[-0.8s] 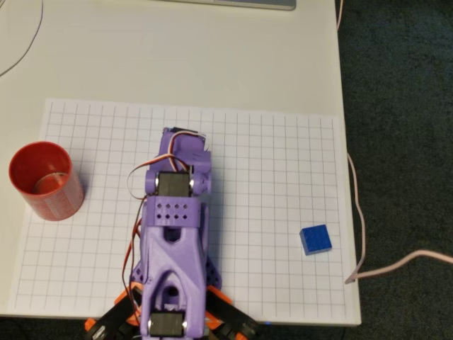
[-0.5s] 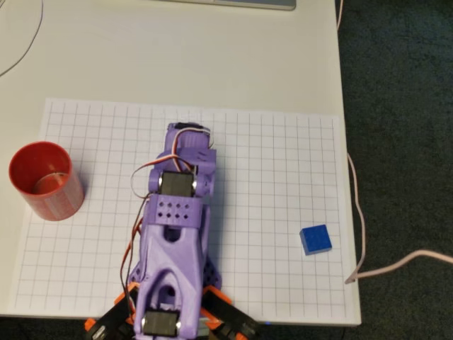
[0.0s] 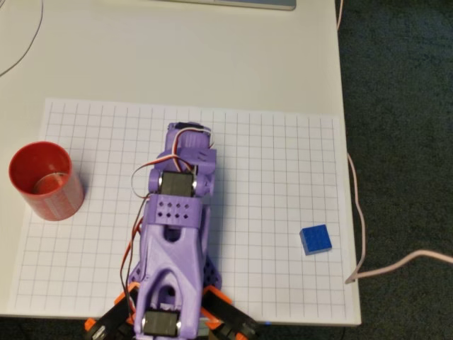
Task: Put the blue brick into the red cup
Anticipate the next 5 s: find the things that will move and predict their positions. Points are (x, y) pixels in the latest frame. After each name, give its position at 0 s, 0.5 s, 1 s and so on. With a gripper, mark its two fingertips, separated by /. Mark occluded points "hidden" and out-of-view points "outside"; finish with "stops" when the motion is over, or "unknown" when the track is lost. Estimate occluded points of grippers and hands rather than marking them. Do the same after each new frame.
blue brick: (316, 239) (316, 239) (316, 239) (316, 239) (316, 239) (316, 239) (316, 239) (316, 239) (300, 242) hidden hidden
gripper: (192, 133)/(192, 133) (220, 120)/(220, 120) (321, 100)/(321, 100) (345, 205)/(345, 205) (310, 227)/(310, 227) (291, 235)/(347, 237) (283, 242)/(345, 246) (281, 240)/(338, 242) (287, 241)/(304, 242) (361, 191)/(381, 186) (301, 48)/(314, 29)

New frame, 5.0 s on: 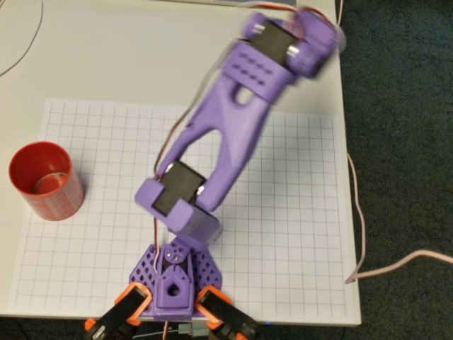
blue brick: hidden hidden (57, 151) hidden hidden (50, 181) stops
gripper: (301, 48)/(314, 29) (77, 57)/(73, 34) (48, 155)/(38, 133) (37, 187)/(25, 166) (27, 172)/(15, 150) (26, 169)/outside (26, 173)/(8, 143) (62, 113)/(62, 113) (187, 33)/(187, 33) (186, 66)/(186, 66) (179, 144)/(179, 144)

